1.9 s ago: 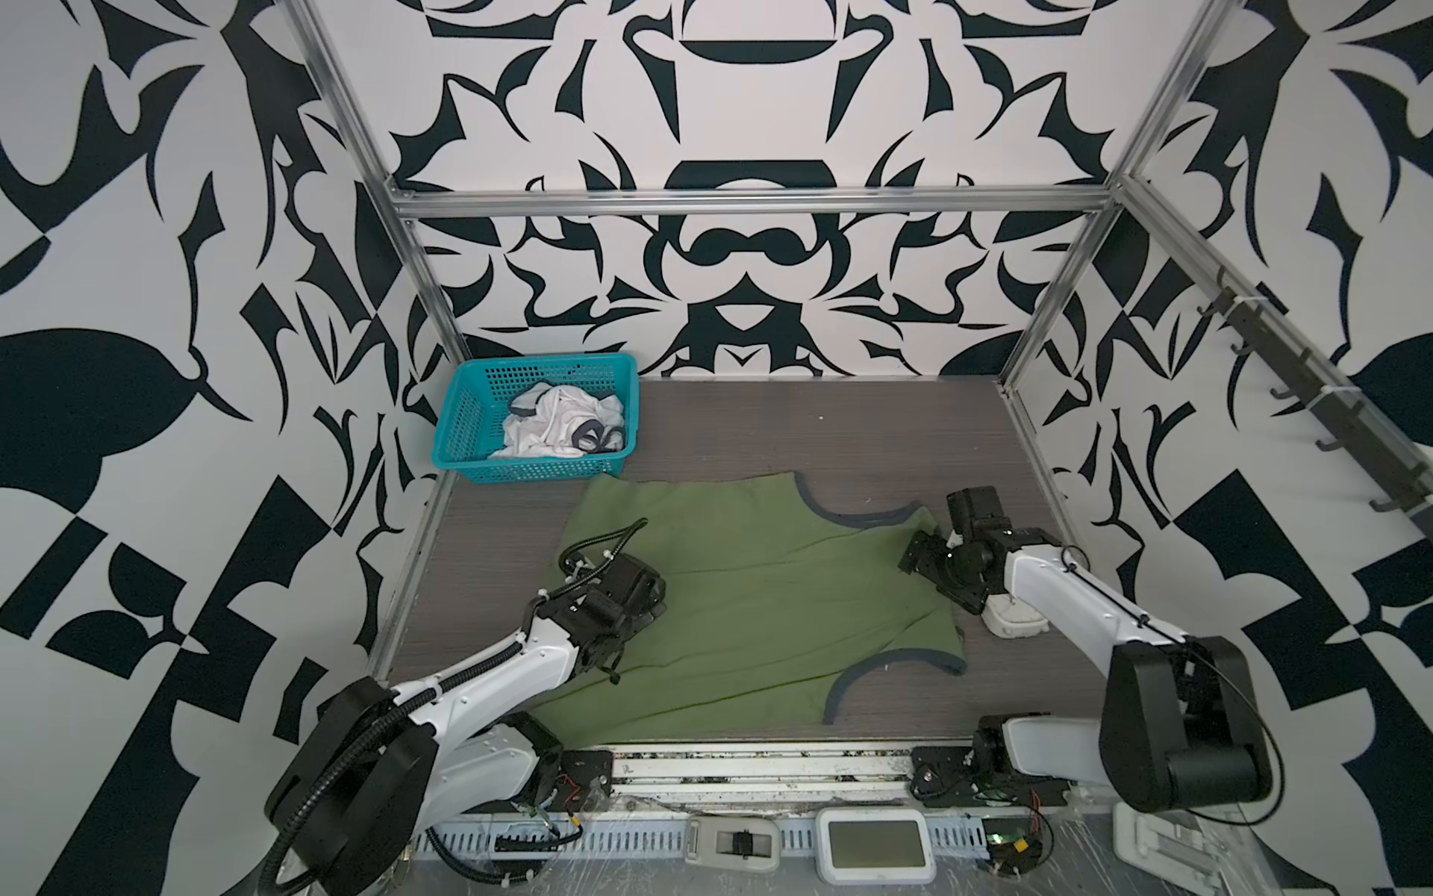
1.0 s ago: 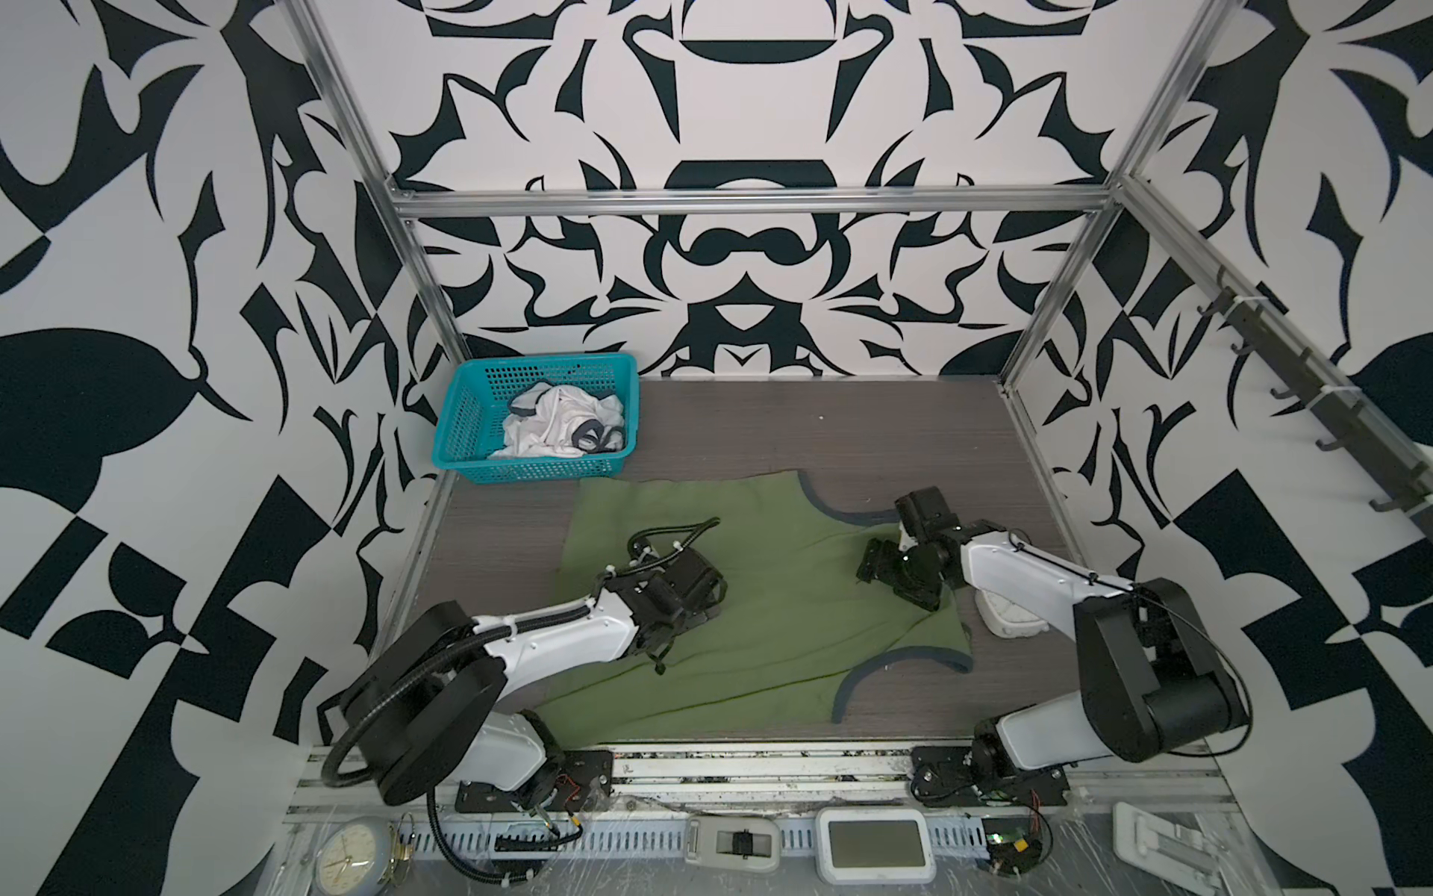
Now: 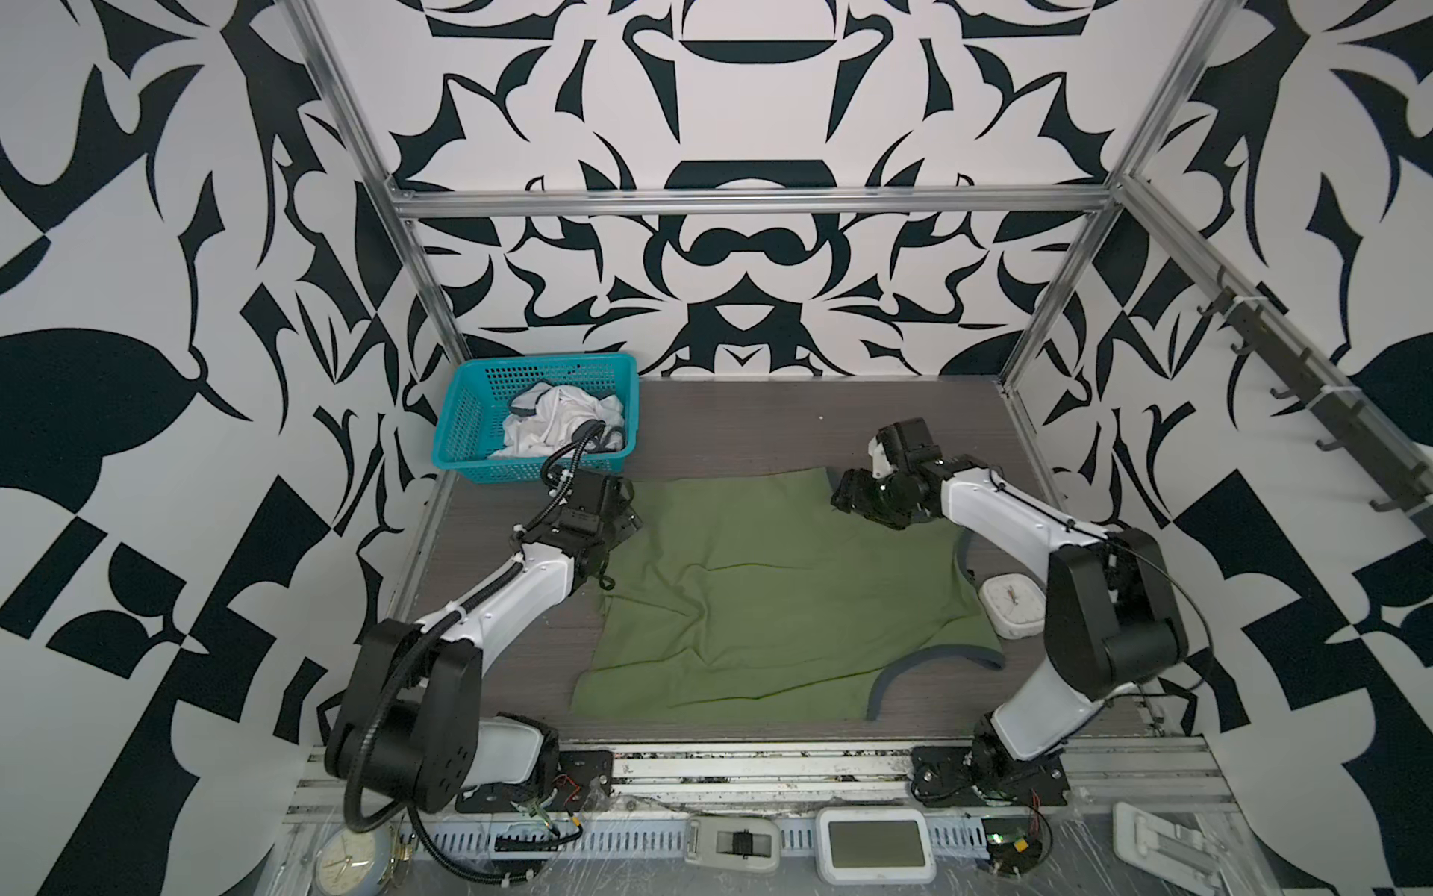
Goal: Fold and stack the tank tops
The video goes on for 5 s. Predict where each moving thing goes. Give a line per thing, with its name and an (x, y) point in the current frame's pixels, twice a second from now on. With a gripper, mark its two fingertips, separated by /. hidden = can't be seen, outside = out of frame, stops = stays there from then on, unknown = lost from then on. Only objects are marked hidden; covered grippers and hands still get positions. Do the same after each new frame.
robot's left gripper: (591, 535)/(625, 510) (611, 533)/(631, 518) (624, 553)/(647, 539) (601, 554)/(630, 534) (588, 539)/(611, 521) (595, 519)/(613, 506) (600, 517)/(609, 511) (604, 515)/(606, 513) (600, 497)/(601, 497) (586, 449)/(586, 449) (592, 459)/(593, 459)
robot's right gripper: (832, 500)/(865, 512) (807, 501)/(838, 508) (805, 522)/(835, 527) (806, 512)/(837, 517) (793, 480)/(822, 484) (795, 479)/(824, 483) (803, 476)/(833, 479) (807, 473)/(827, 476) (814, 473)/(816, 474) (814, 444)/(816, 444) (815, 465)/(817, 465)

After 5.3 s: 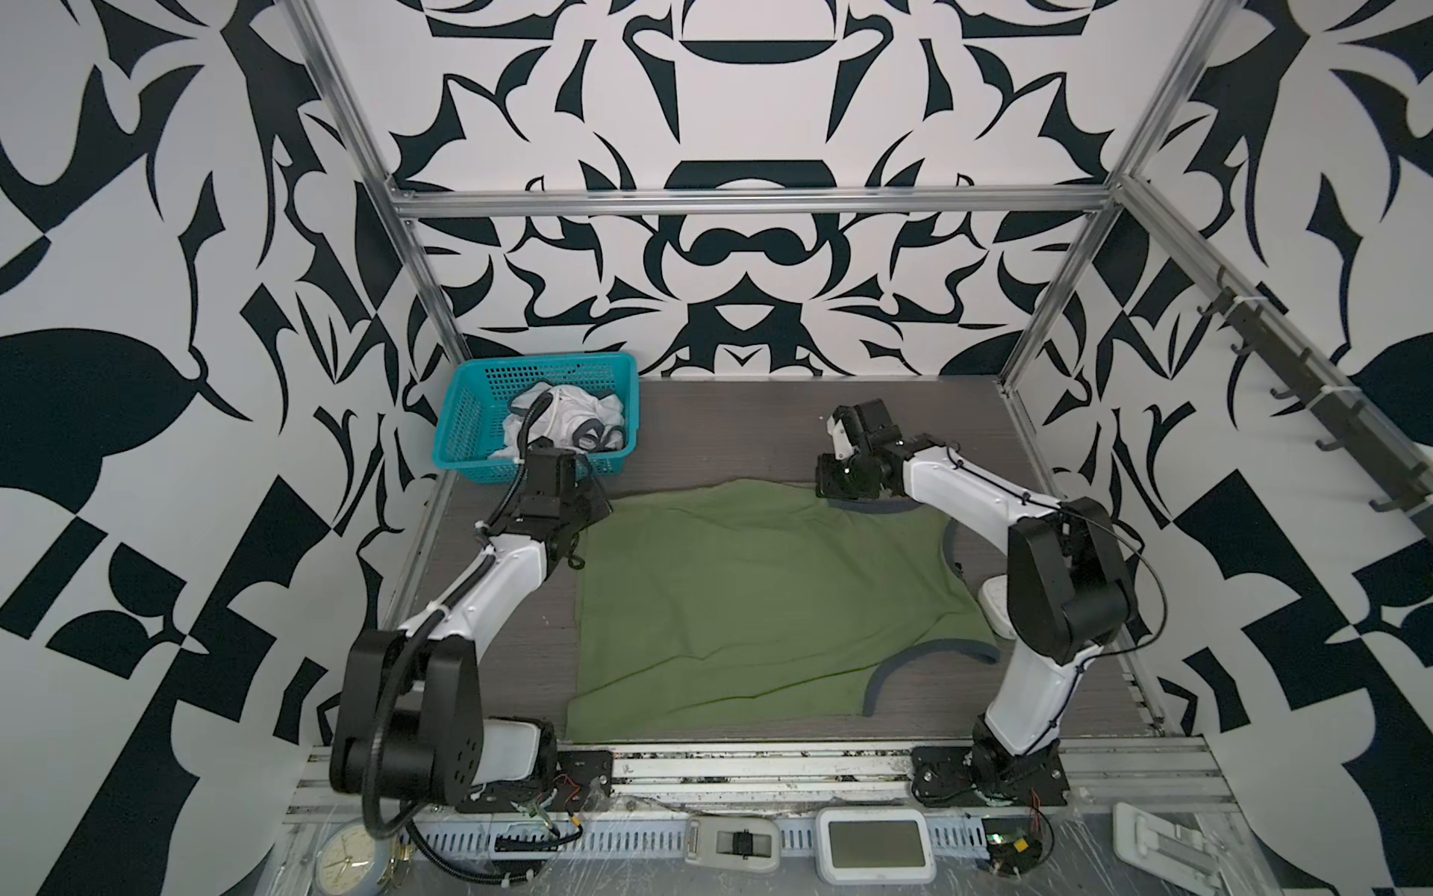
robot's left gripper: (593, 496)/(593, 495) (579, 562)/(580, 562) (557, 580)/(580, 555) (573, 593)/(592, 575) (588, 588)/(593, 584) (579, 569)/(580, 568) (563, 610)/(575, 598) (577, 563)/(605, 540) (615, 576)/(644, 557) (604, 575)/(632, 553) (594, 573)/(621, 548)
robot's right gripper: (819, 485)/(821, 485) (837, 540)/(843, 540) (824, 532)/(853, 536) (822, 544)/(848, 549) (825, 549)/(837, 551) (834, 542)/(835, 542) (838, 587)/(846, 588) (882, 493)/(911, 506) (888, 488)/(915, 505) (897, 496)/(922, 513) (910, 501)/(913, 503)

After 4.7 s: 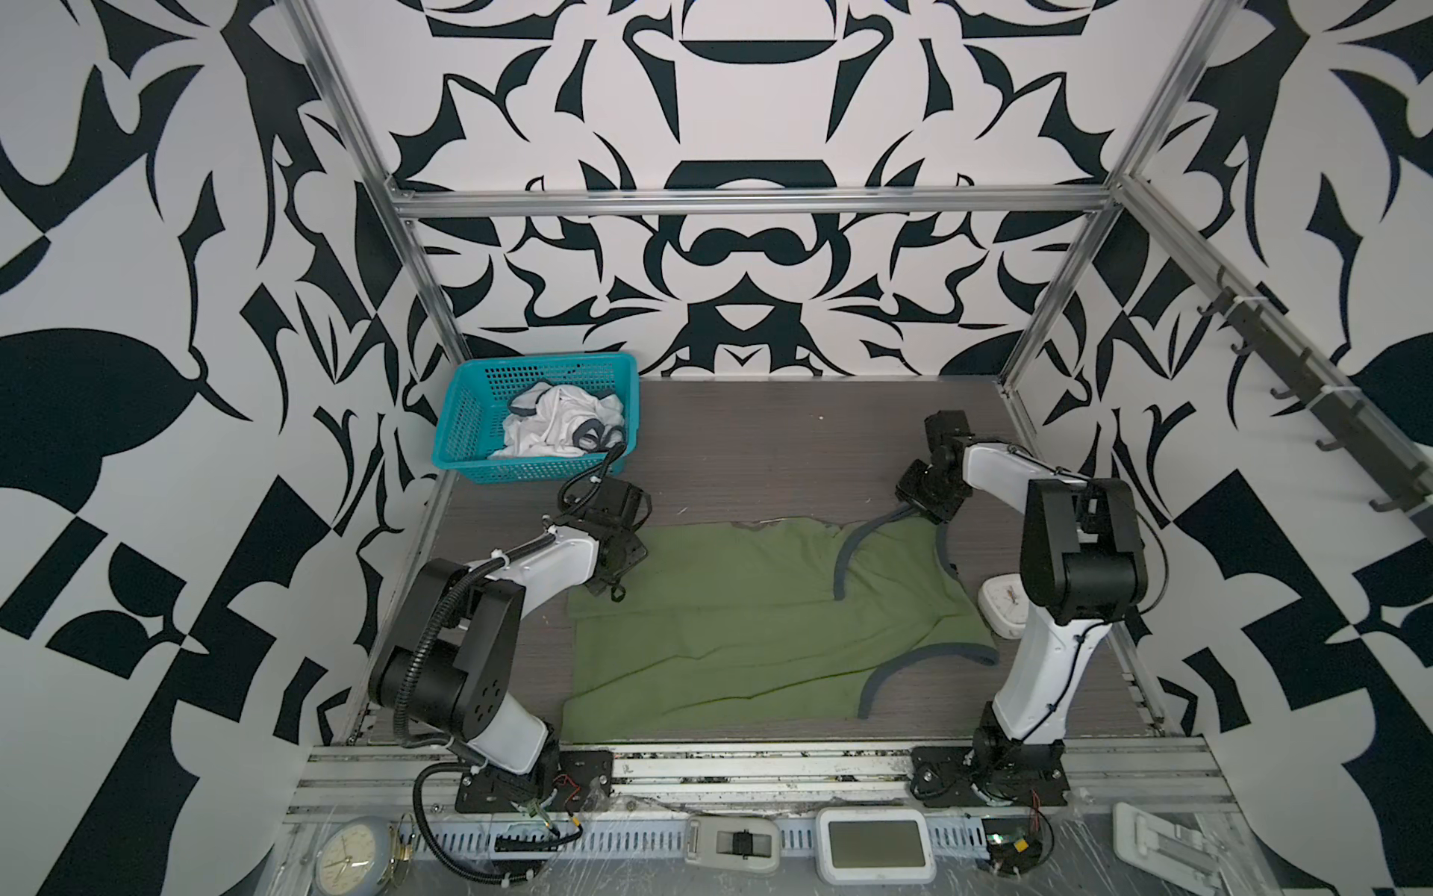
green tank top: (759, 620) (752, 614) (743, 600) (743, 600) (743, 600) (743, 600) (748, 592) (774, 553) (784, 536) stops
robot's left gripper: (601, 574)/(629, 552) (586, 570)/(612, 545) (574, 568)/(598, 541) (574, 569)/(599, 543) (575, 573)/(602, 545) (588, 558)/(622, 532) (633, 558)/(669, 539) (671, 505)/(705, 489) (663, 473)/(700, 459) (631, 526)/(673, 508) (573, 609)/(607, 582)
robot's right gripper: (903, 499)/(922, 513) (910, 485)/(911, 486) (914, 479)/(915, 480) (920, 492)/(921, 493) (933, 487)/(944, 505) (881, 464)/(904, 482) (873, 480)/(895, 496) (916, 461)/(934, 481) (919, 456)/(939, 477) (864, 493)/(890, 506) (857, 608)/(880, 618)

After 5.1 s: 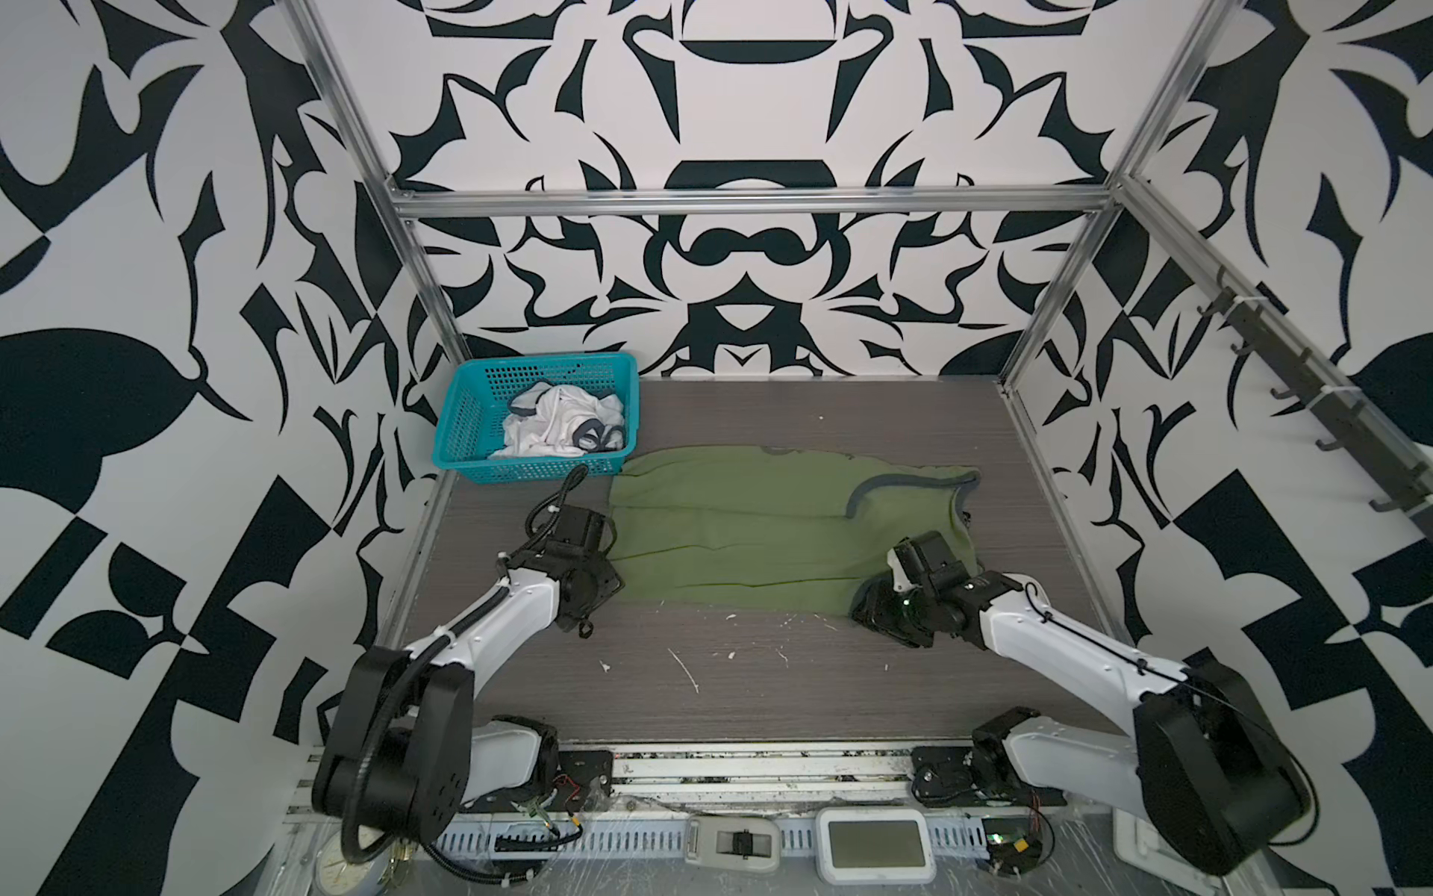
robot's left gripper: (578, 608)/(610, 582) (587, 591)/(610, 573) (603, 591)/(604, 590) (601, 579)/(601, 578) (604, 532)/(607, 530) (585, 534)/(608, 515) (613, 550)/(640, 536) (618, 524)/(629, 518) (615, 512)/(616, 511) (605, 507)/(613, 502) (661, 541)/(682, 532)
robot's right gripper: (853, 614)/(876, 625) (838, 607)/(850, 613) (854, 614)/(857, 615) (845, 583)/(848, 583) (851, 541)/(855, 542) (843, 524)/(867, 530) (836, 546)/(858, 550) (842, 532)/(847, 533) (850, 528)/(853, 528) (842, 522)/(864, 526) (871, 547)/(898, 553)

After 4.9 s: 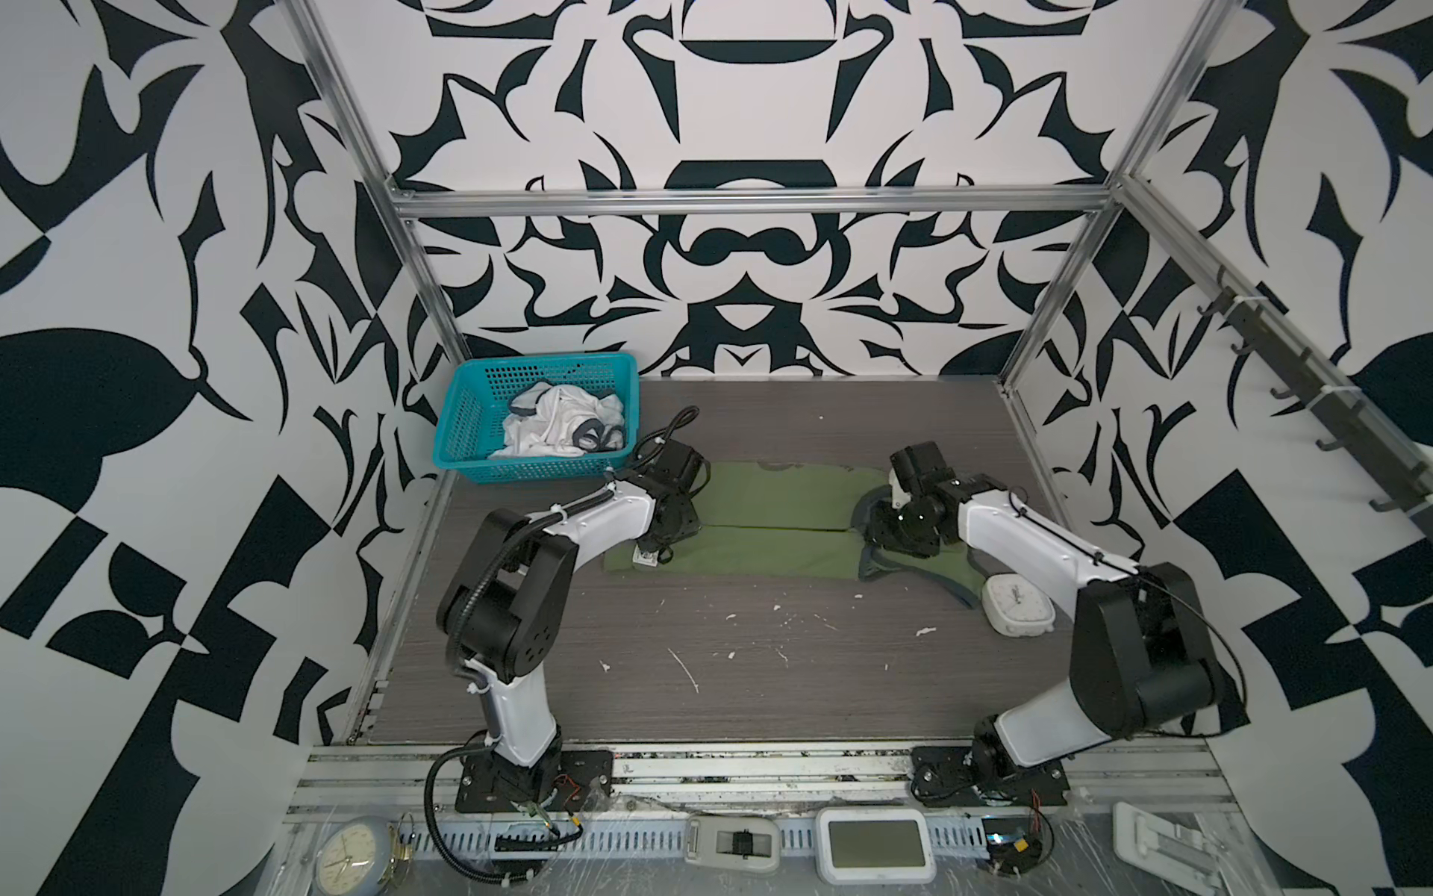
green tank top: (790, 524) (761, 529) (741, 547) stops
robot's left gripper: (662, 535)/(683, 527) (619, 537)/(640, 523) (591, 580)/(614, 562) (589, 580)/(612, 563) (589, 580)/(612, 562) (585, 583)/(608, 564) (581, 586)/(607, 565) (588, 561)/(625, 537) (568, 573)/(606, 547) (559, 587)/(597, 561) (553, 591)/(591, 565)
robot's right gripper: (866, 538)/(893, 544) (881, 559)/(909, 566) (885, 603)/(915, 609) (906, 580)/(936, 585) (900, 555)/(929, 560) (926, 546)/(931, 547) (929, 551)/(947, 557) (918, 525)/(957, 536) (784, 554)/(811, 558) (783, 528)/(784, 528) (788, 544)/(802, 545)

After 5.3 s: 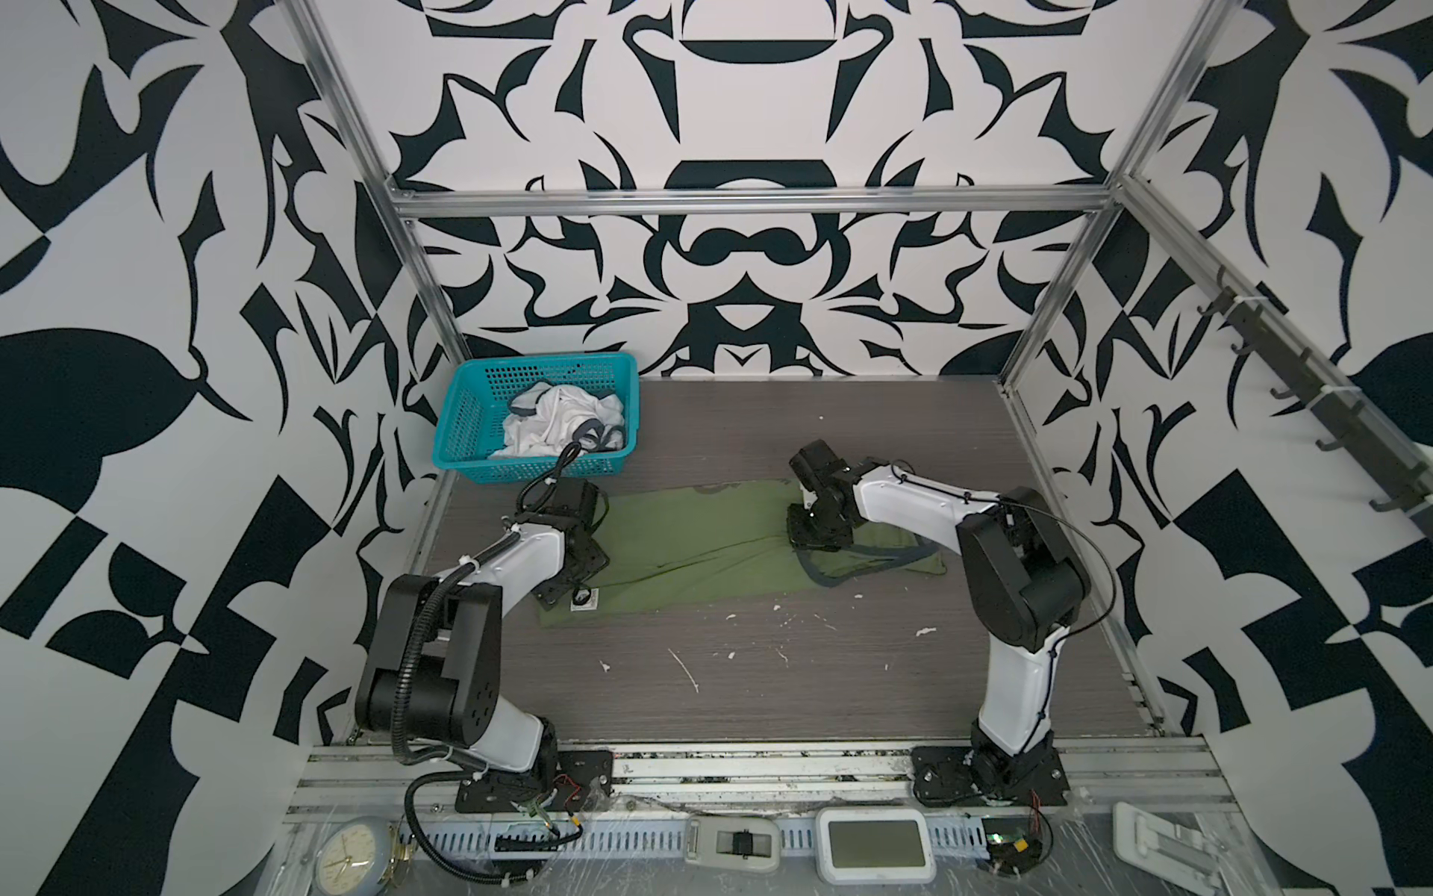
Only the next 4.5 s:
robot's left gripper: (553, 592)/(588, 565) (607, 622)/(646, 601) (688, 653)/(736, 644) (639, 593)/(679, 579) (653, 627)/(694, 619) (700, 662)/(745, 659) (770, 667)/(808, 670) (792, 691)/(793, 691) (742, 702)/(752, 700) (695, 676)/(735, 664)
robot's right gripper: (796, 543)/(812, 544) (824, 518)/(841, 519) (829, 493)/(858, 489) (806, 535)/(837, 532) (784, 519)/(812, 516) (795, 502)/(826, 496) (858, 565)/(894, 566) (867, 600)/(902, 604) (861, 609)/(894, 614) (834, 655)/(865, 660)

